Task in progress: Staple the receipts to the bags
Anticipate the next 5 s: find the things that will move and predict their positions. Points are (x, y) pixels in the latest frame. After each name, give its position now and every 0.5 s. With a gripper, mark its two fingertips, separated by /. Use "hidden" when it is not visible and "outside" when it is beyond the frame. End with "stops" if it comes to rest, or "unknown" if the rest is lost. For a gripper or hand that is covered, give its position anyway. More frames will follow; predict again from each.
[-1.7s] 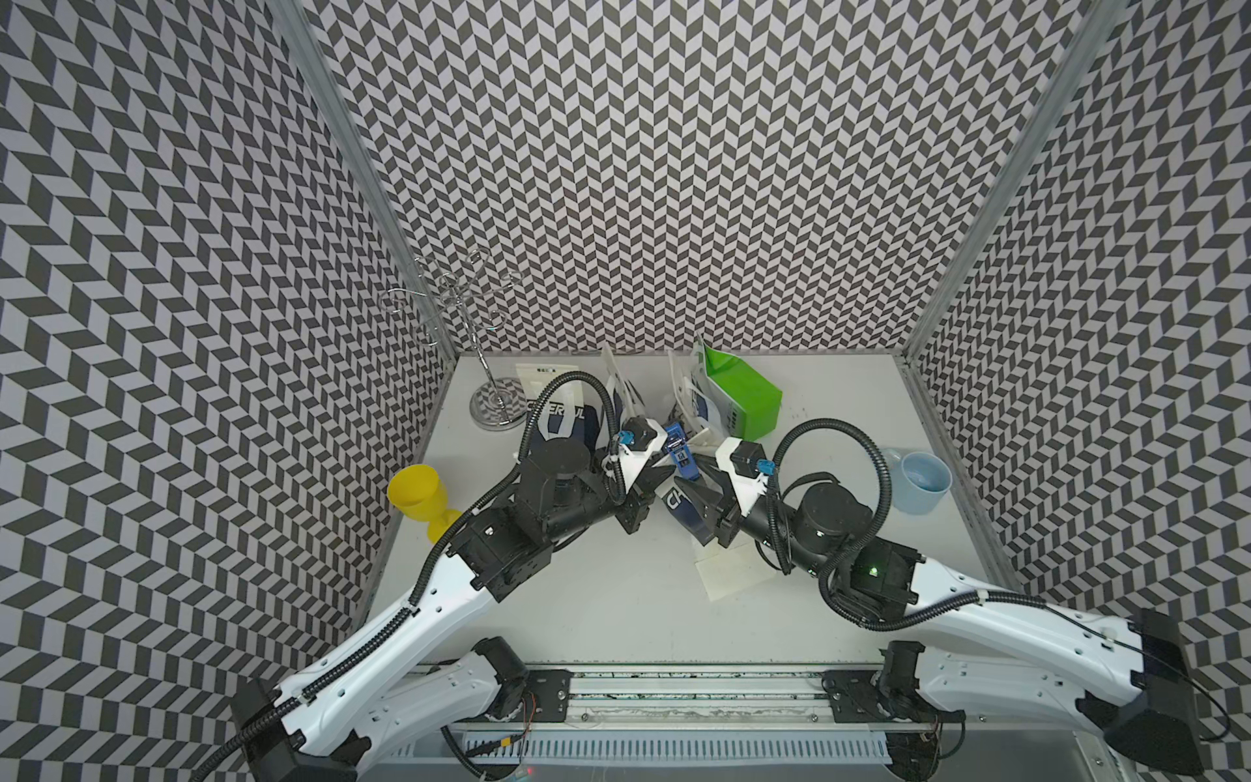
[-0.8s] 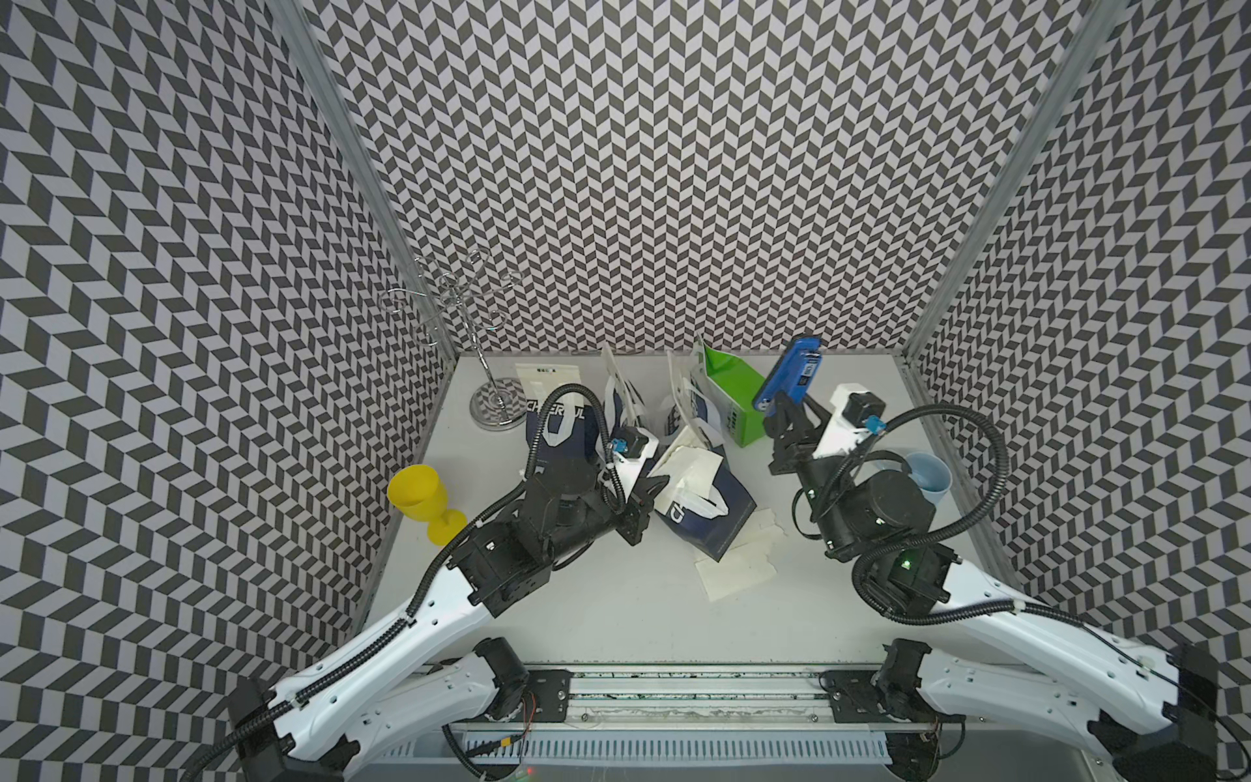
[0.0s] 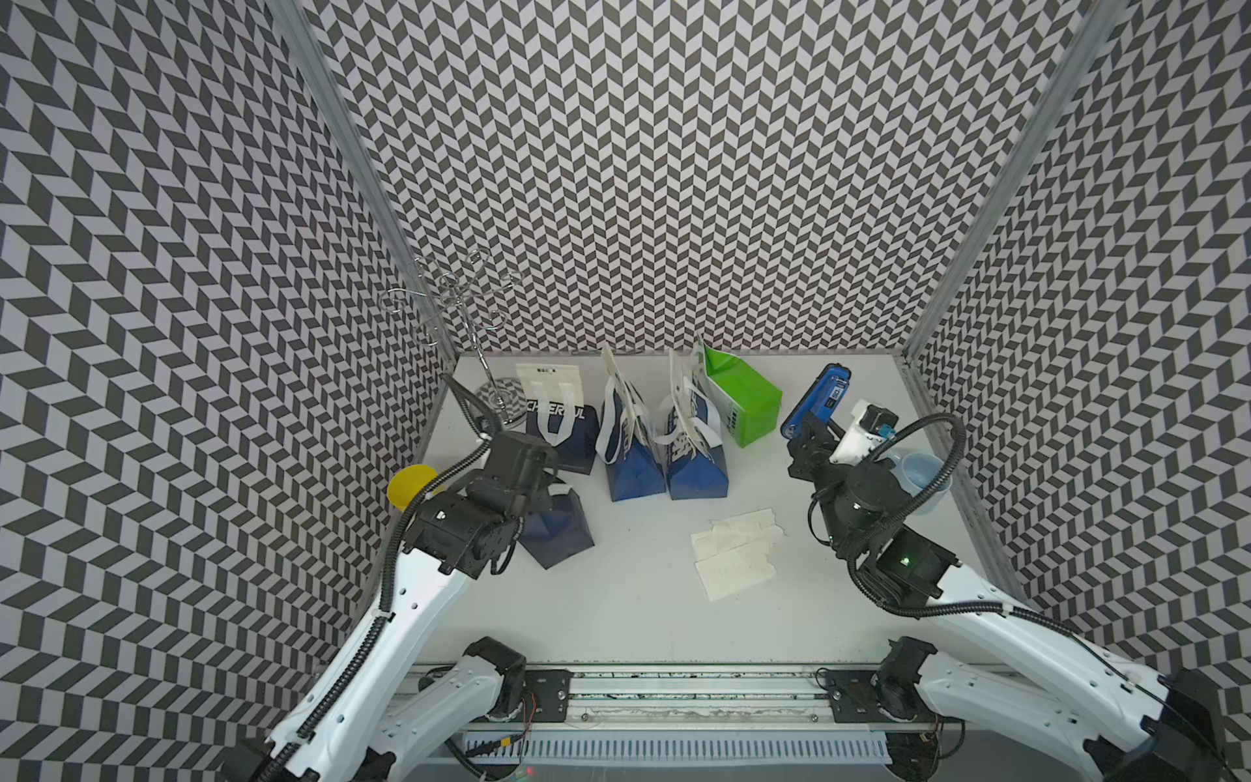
blue stapler: (815, 401) (813, 449) (812, 497) (809, 506) (807, 506) hidden hidden hidden hidden (819, 508) (819, 508)
navy bag with white handles: (553, 520) (542, 507) (532, 493) (525, 489) stops
white paper receipt: (541, 487) hidden hidden hidden hidden (506, 442) (506, 442) (506, 442) (506, 442) (506, 442) hidden
blue and white patterned bag: (633, 448) (633, 448) (633, 448) (633, 448) (631, 449) (632, 462) (635, 476) stops
white paper receipt: (749, 530) (749, 530) (749, 530) (749, 530) (749, 530) (749, 530) (748, 530) (745, 528) (745, 509) (750, 469) (707, 444)
robot's left gripper: (516, 481)/(518, 480) (504, 471)/(528, 465) (533, 426)/(584, 422) (595, 400)/(644, 401) (624, 429)/(631, 429) (639, 456)/(640, 456) (631, 465)/(632, 465) (631, 469)/(632, 469) (633, 469)/(634, 469) (630, 470)/(631, 470) (615, 471)/(616, 471)
robot's right gripper: (810, 413)/(821, 416) (815, 465)/(824, 470) (822, 486)/(830, 492) (808, 483)/(830, 497) (784, 478)/(806, 485) (766, 512)/(788, 518) (765, 517)/(785, 521) (764, 523)/(777, 525) (770, 533)/(770, 533) (772, 475)/(773, 475) (766, 430)/(766, 430)

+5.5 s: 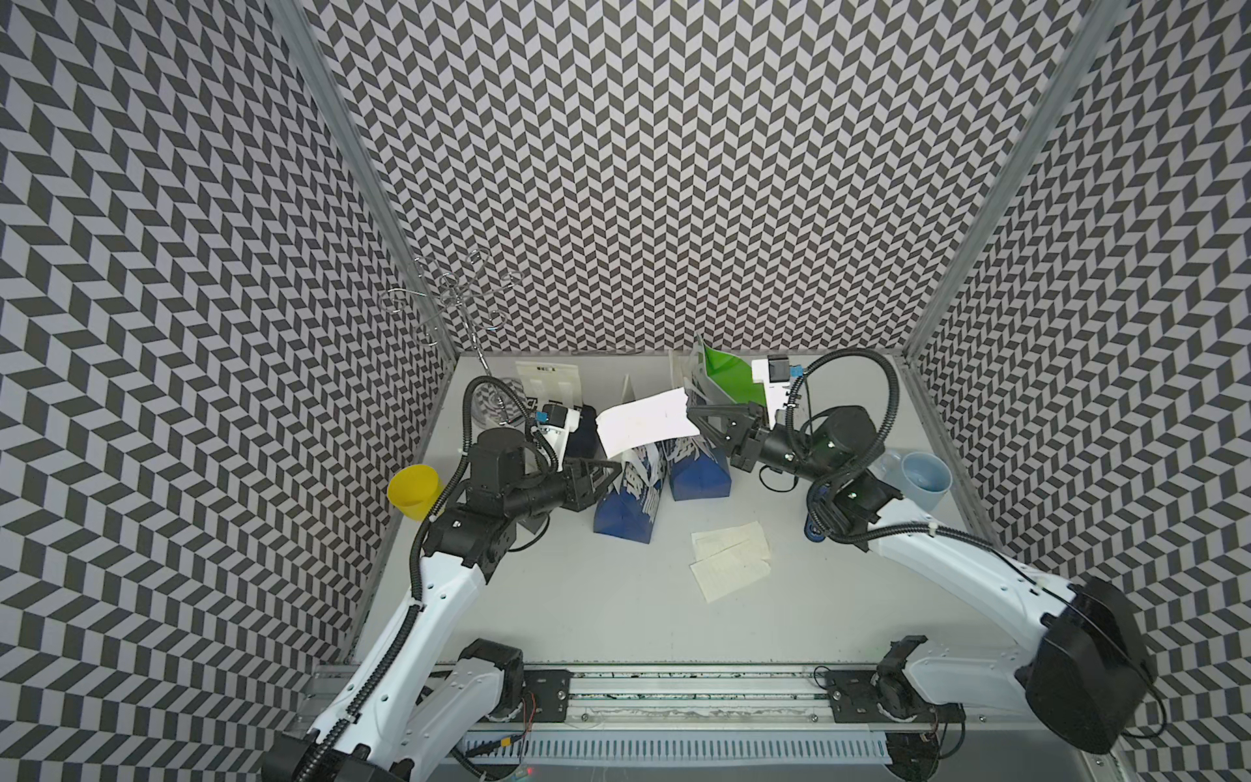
white paper receipt: (647, 422) (647, 423) (643, 432) (629, 457) (637, 436) (638, 431) (636, 429) (634, 429) (631, 431) (632, 437) (639, 449)
robot's left gripper: (608, 466)/(621, 468) (608, 462)/(621, 464) (599, 449)/(615, 450) (593, 444)/(611, 446) (592, 445)/(610, 446) (591, 448)/(617, 452) (592, 445)/(619, 450) (600, 452)/(634, 459) (606, 449)/(607, 449) (612, 454)/(613, 455) (617, 462)/(618, 463)
robot's right gripper: (690, 410)/(690, 410) (689, 421)/(689, 421) (666, 441)/(666, 441) (652, 441)/(652, 441) (659, 420)/(659, 420) (663, 418)/(663, 418) (660, 423)/(660, 423) (660, 424)/(660, 424) (659, 428)/(659, 428) (673, 426)/(693, 415) (657, 463)/(671, 437)

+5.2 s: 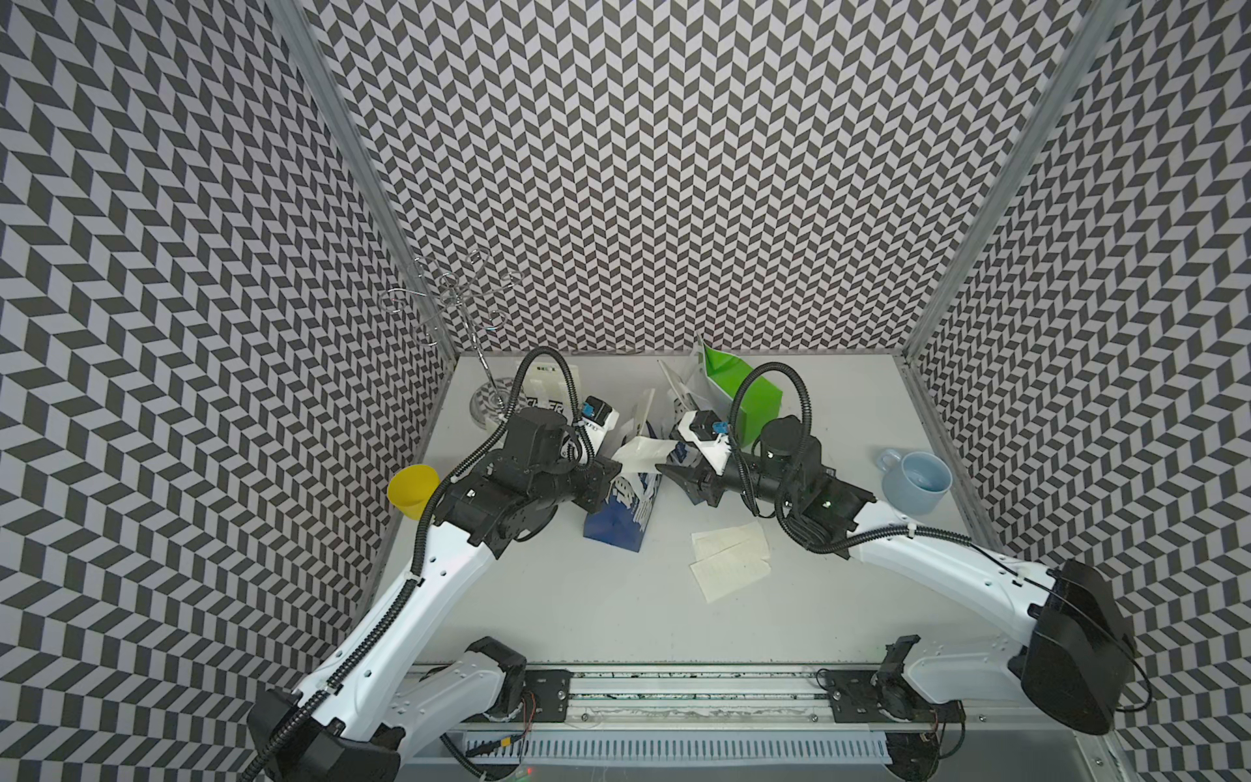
blue stapler: (819, 508) (819, 508) (819, 508) (819, 508) (819, 508) (819, 508) (819, 508) (819, 508) (817, 490) (779, 421) (674, 407)
white paper receipt: (641, 454) (631, 465) (623, 469) (623, 465) (623, 464) (625, 462) (630, 455) (642, 465) (647, 476) stops
robot's right gripper: (656, 465)/(670, 436) (640, 467)/(642, 459) (628, 463)/(628, 462) (630, 454)/(630, 453) (630, 453)/(630, 453) (638, 450)/(650, 437) (807, 403)/(838, 414) (823, 482)/(853, 495) (818, 497)/(830, 502) (784, 387)/(795, 387) (656, 402)/(665, 400)

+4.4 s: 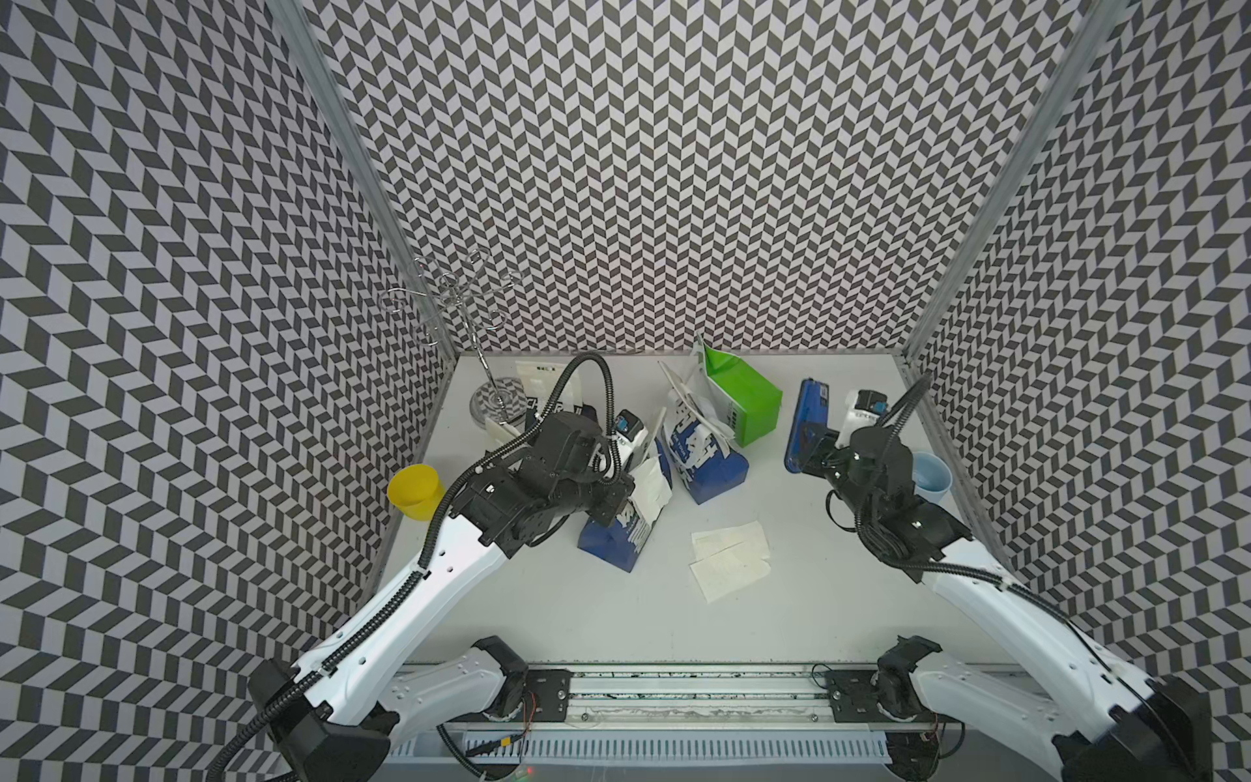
blue stapler: (807, 424) (702, 411) (649, 389) (636, 393) (627, 403) (623, 403) (623, 403) (624, 404) (627, 414) (625, 442) (641, 477)
white paper receipt: (649, 487) (649, 483) (649, 477) (648, 477) (642, 478) (636, 482) (627, 487) (622, 485) (614, 470) (611, 477) (618, 504)
robot's left gripper: (628, 479)/(629, 480) (624, 470)/(625, 471) (626, 470)/(627, 471) (627, 468)/(628, 469) (620, 465)/(622, 465) (618, 464)/(620, 464) (616, 464)/(618, 465) (617, 463)/(618, 464) (608, 450)/(609, 451) (601, 465)/(602, 466) (615, 486)/(616, 487)
robot's right gripper: (801, 424)/(813, 427) (680, 387)/(689, 385) (646, 392)/(654, 391) (627, 399)/(635, 398) (618, 409)/(628, 407) (614, 411)/(625, 408) (614, 413)/(625, 408) (615, 413)/(627, 408) (620, 427)/(632, 421) (616, 454)/(639, 437) (672, 459)/(701, 421)

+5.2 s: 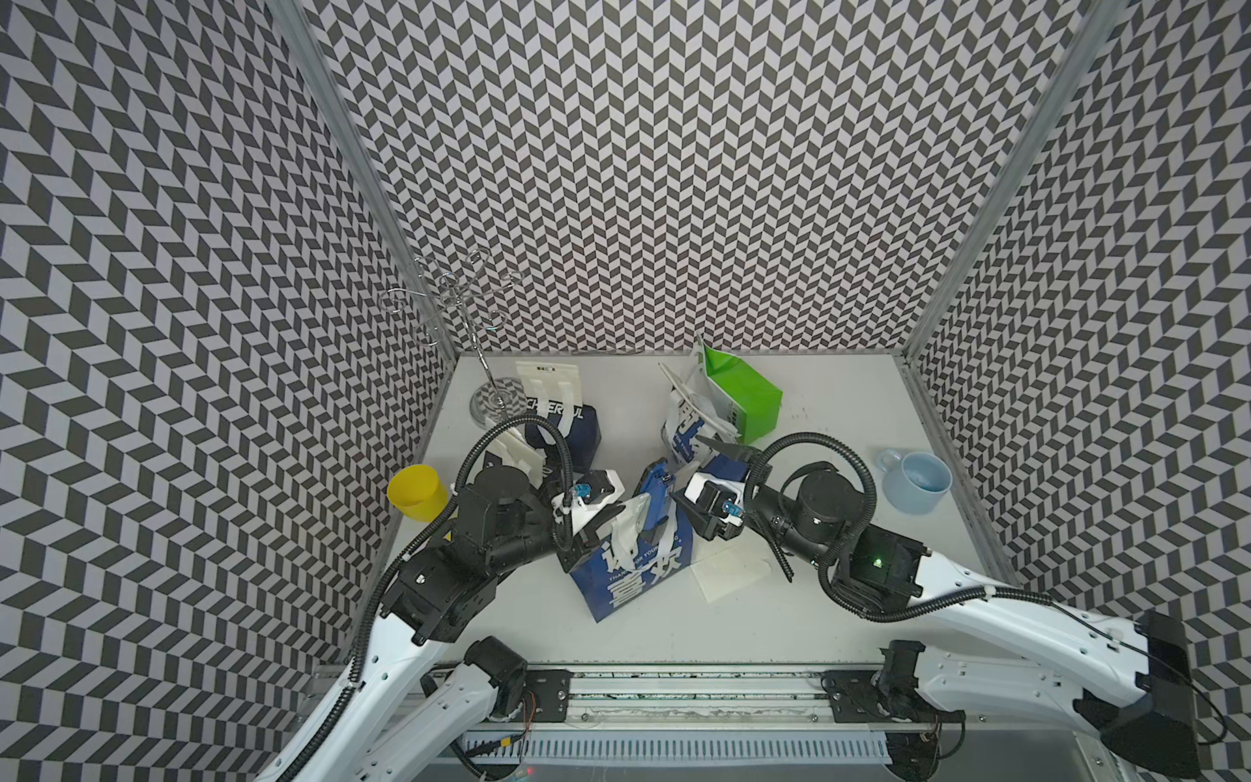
blue stapler: (657, 497) (661, 518) (663, 532) (665, 536) (671, 534) (675, 533) (676, 532) (672, 532) (670, 533) (675, 538) (680, 543)
blue and white patterned bag: (629, 549) (628, 563) (631, 567) (631, 571) (633, 570) (633, 572) (633, 579) (630, 579) (629, 579) (634, 581) (639, 583)
white paper receipt: (625, 524) (623, 543) (628, 553) (628, 555) (632, 553) (636, 551) (639, 551) (637, 551) (636, 552) (640, 557) (643, 561)
robot's left gripper: (622, 504)/(622, 506) (624, 526)/(625, 528) (630, 529)/(631, 531) (630, 531)/(631, 533) (636, 530)/(637, 532) (638, 525)/(638, 527) (639, 525)/(640, 527) (640, 524)/(641, 526) (640, 524)/(640, 526) (643, 532)/(644, 534) (645, 535)/(645, 537)
robot's right gripper: (671, 491)/(694, 440) (657, 538)/(659, 486) (646, 561)/(641, 517) (647, 573)/(640, 523) (695, 533)/(706, 471) (706, 545)/(707, 538) (683, 546)/(683, 543) (679, 555)/(679, 553) (668, 553)/(668, 550) (681, 539)/(682, 537) (713, 541)/(726, 483)

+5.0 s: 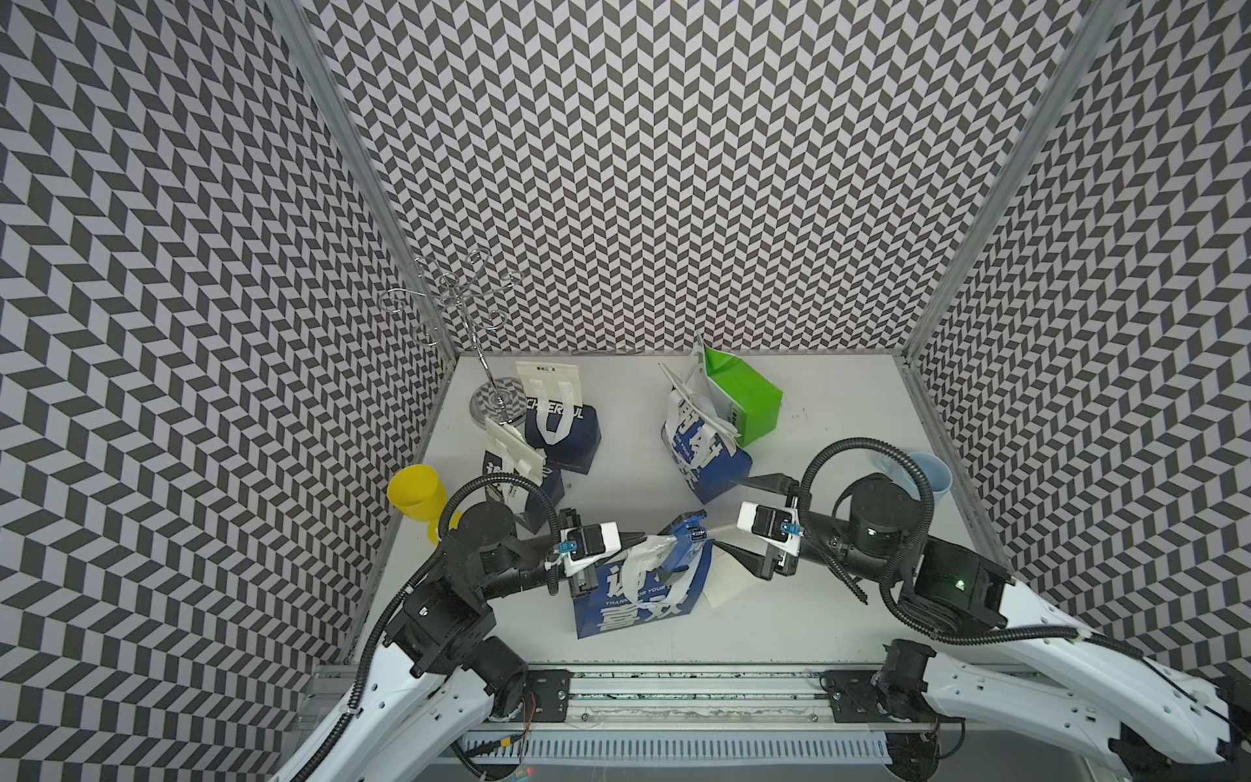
blue stapler: (680, 543) (681, 553) (682, 563) (679, 527) (671, 493) (671, 484) (688, 468) (722, 439) (756, 410) (784, 412) (825, 457)
navy bag with white handles: (520, 487) (520, 487) (520, 487) (520, 487) (520, 487) (520, 487) (514, 484) (498, 477) (482, 471) stops
white paper receipt: (514, 450) (514, 450) (514, 450) (514, 450) (514, 450) (514, 450) (507, 448) (489, 443) (471, 439) (482, 426) (471, 426)
blue and white patterned bag: (639, 583) (639, 587) (639, 592) (641, 571) (633, 553) (630, 552) (621, 543) (590, 532) (559, 520) stops
white paper receipt: (643, 561) (644, 566) (645, 571) (643, 545) (638, 520) (636, 516) (621, 506) (580, 489) (540, 473) (530, 479) hidden
robot's left gripper: (645, 535)/(645, 537) (646, 541)/(646, 543) (649, 544)/(650, 546) (642, 522)/(643, 524) (628, 492)/(629, 494) (629, 492)/(630, 494) (626, 494)/(627, 495) (580, 483)/(582, 484) (522, 473)/(547, 478) (459, 430)/(497, 434) (652, 402)/(684, 419)
robot's right gripper: (713, 541)/(726, 483) (688, 587)/(679, 527) (669, 576)/(664, 554) (678, 548)/(685, 495) (683, 528)/(696, 493) (654, 488)/(660, 478) (664, 464)/(671, 454) (729, 415)/(739, 408) (751, 413)/(762, 407) (793, 402)/(805, 401) (818, 483)/(828, 486)

